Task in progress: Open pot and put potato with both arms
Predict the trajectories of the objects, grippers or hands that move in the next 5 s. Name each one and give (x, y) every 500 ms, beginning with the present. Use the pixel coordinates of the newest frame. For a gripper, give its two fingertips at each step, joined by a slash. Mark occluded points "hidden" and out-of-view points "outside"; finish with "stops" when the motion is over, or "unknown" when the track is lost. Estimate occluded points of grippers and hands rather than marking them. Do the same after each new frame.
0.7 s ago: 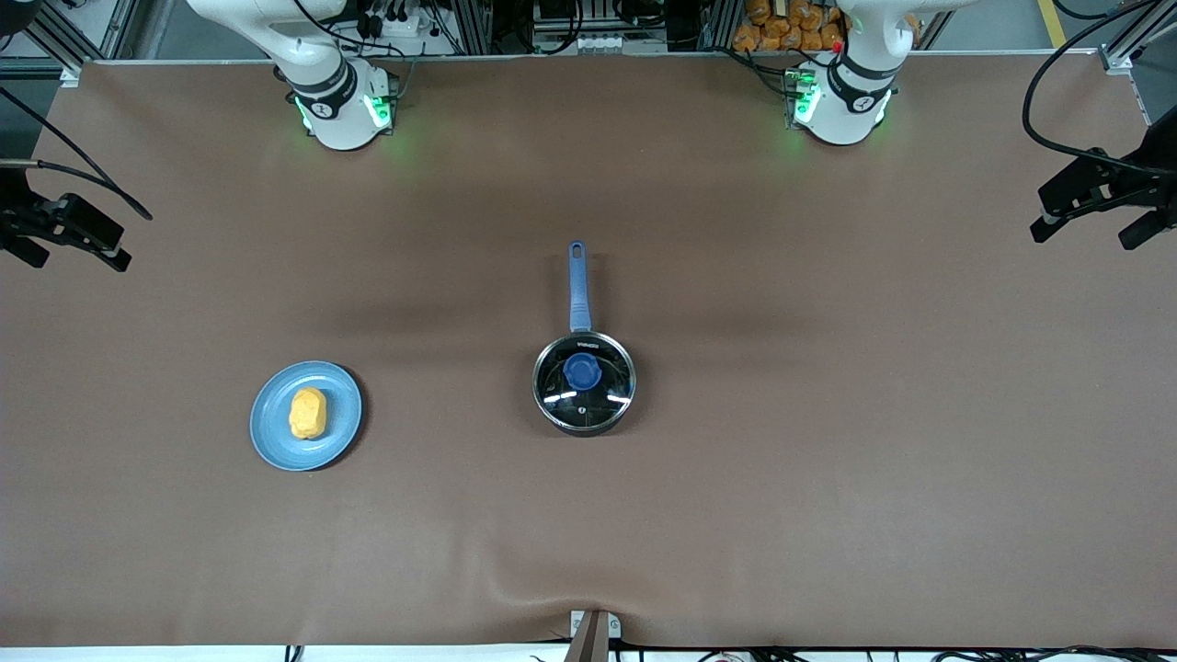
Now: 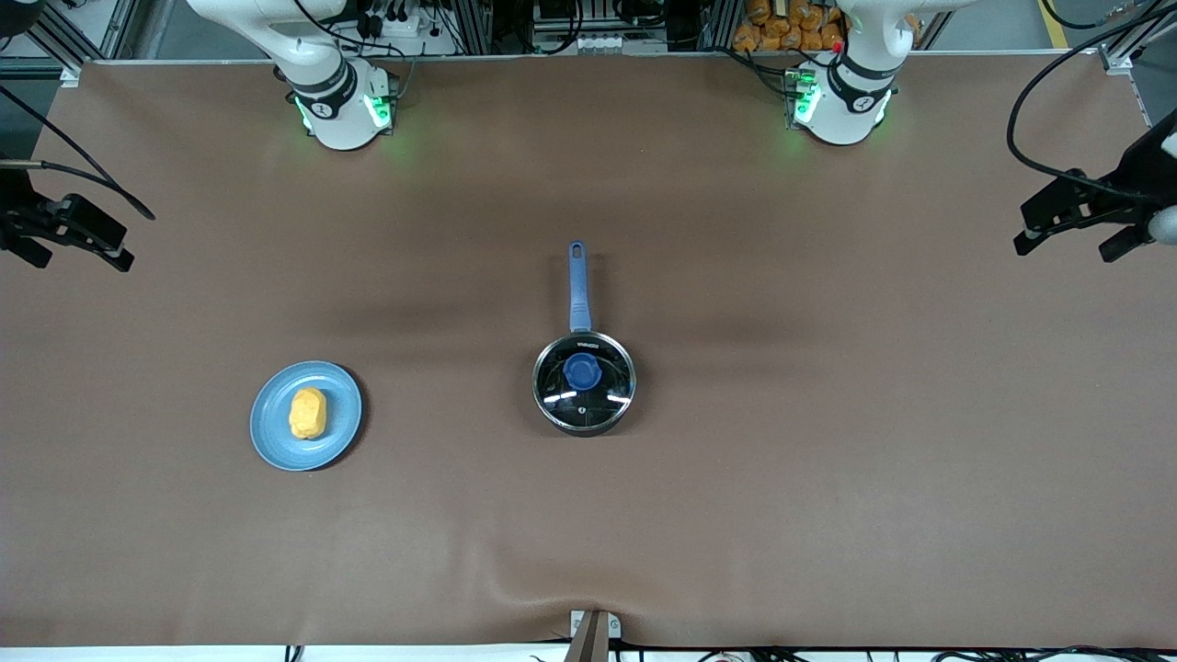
yellow potato: (307, 412) (307, 412) (307, 412) (307, 412) (307, 412) (307, 412) (307, 412) (309, 413) (322, 419) (334, 425) (384, 419)
glass lid with blue knob: (585, 383) (585, 383) (585, 383) (585, 383) (585, 383) (585, 383) (585, 383) (587, 383) (598, 386) (609, 388) (660, 389)
robot's left gripper: (1020, 251)/(1099, 256) (1010, 267)/(1086, 272) (983, 269)/(1059, 275) (813, 285)/(887, 287) (700, 321)/(767, 319) (598, 340)/(657, 335) (567, 362)/(622, 356) (557, 374)/(609, 369) (560, 377)/(609, 371) (565, 382)/(595, 377) (641, 387)/(669, 382)
robot's right gripper: (53, 263)/(128, 266) (109, 304)/(177, 306) (181, 363)/(242, 363) (226, 396)/(281, 397) (264, 414)/(313, 415) (279, 416)/(326, 419) (289, 417)/(324, 419) (293, 419)/(320, 421) (286, 432)/(314, 433) (295, 433)/(326, 432) (370, 416)/(400, 418)

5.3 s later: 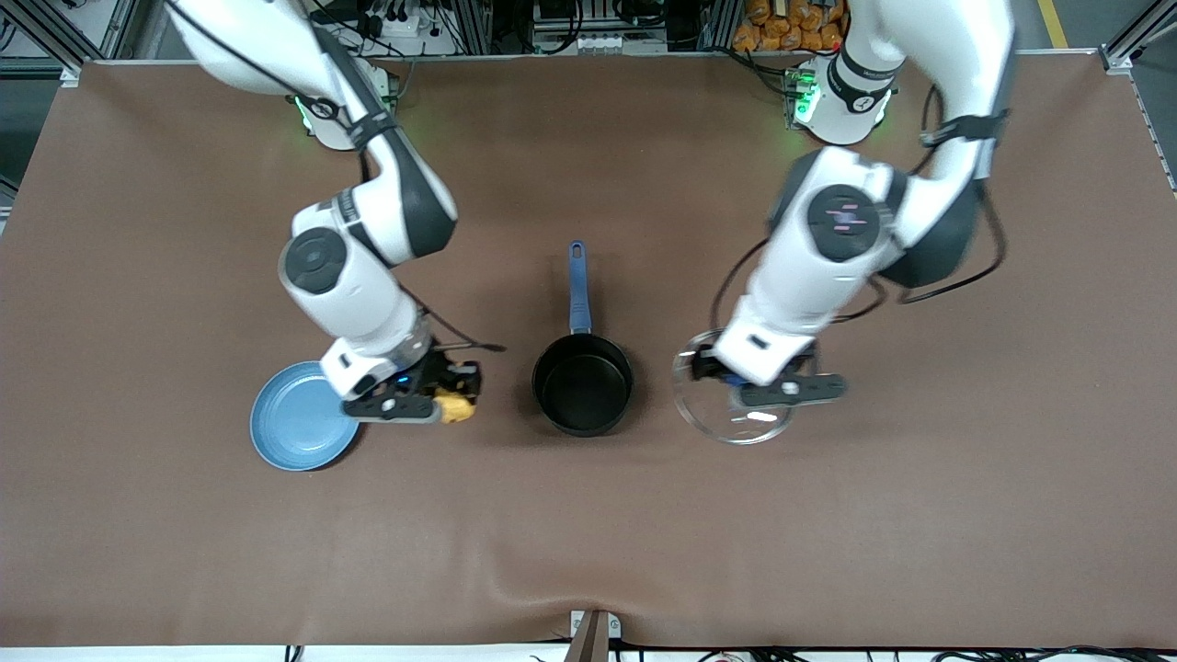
yellow potato: (452, 403) (559, 392) hidden hidden hidden hidden (594, 388) stops
glass lid with blue knob: (734, 388) (833, 366) (851, 378) (835, 390) stops
robot's left gripper: (717, 382)/(746, 379) (818, 362)/(845, 362) (839, 375)/(864, 377) (823, 387)/(845, 388) (818, 389)/(861, 393) (853, 381)/(911, 386) (909, 349)/(979, 355) (940, 315)/(1017, 322) (940, 313)/(1016, 320) (952, 308)/(1030, 314) (986, 262)/(1063, 266)
robot's right gripper: (438, 400)/(470, 400) (541, 388)/(572, 385) (557, 392)/(588, 388) (572, 390)/(601, 386) (580, 392)/(608, 388) (572, 396)/(612, 390) (546, 392)/(599, 385) (428, 389)/(491, 389) (294, 388)/(361, 389) (187, 348)/(253, 355) (156, 317)/(219, 324)

